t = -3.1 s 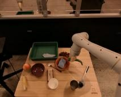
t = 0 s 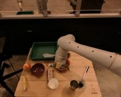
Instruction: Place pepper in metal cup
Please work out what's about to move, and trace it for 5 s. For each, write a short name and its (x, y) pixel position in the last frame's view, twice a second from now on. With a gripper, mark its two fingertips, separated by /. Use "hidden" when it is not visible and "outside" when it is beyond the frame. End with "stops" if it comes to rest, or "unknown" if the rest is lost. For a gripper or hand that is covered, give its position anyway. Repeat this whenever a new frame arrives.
green chili pepper: (61, 67) (65, 69) (67, 70) (71, 72) (74, 72) (78, 73) (80, 74) (80, 74) (80, 75) (79, 76) (79, 77)
robot's right gripper: (56, 66)/(56, 65) (59, 68)/(59, 67) (62, 69)/(62, 68) (66, 70)/(65, 69) (69, 71)/(68, 70) (72, 71)/(72, 70) (76, 71)/(76, 70) (77, 71)/(77, 70) (77, 71)/(77, 70) (75, 73)/(75, 72) (74, 74)/(74, 73)

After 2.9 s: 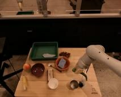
green chili pepper: (81, 73) (80, 74) (80, 75) (79, 76) (79, 77) (78, 78) (78, 79) (77, 80) (77, 80) (77, 81) (77, 81)
robot's right gripper: (75, 71)/(75, 70) (77, 71)/(77, 70) (77, 71)/(77, 70) (76, 73)/(76, 72) (75, 74)/(75, 73) (74, 75)/(74, 74) (73, 76)/(73, 75) (72, 77)/(72, 76) (72, 77)/(72, 77) (72, 78)/(71, 77) (71, 79)/(71, 77)

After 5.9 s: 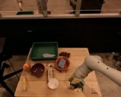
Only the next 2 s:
robot's right gripper: (72, 81)/(72, 80) (71, 81)/(70, 80) (70, 81)/(70, 80) (70, 82)/(70, 79) (71, 87)/(70, 76)

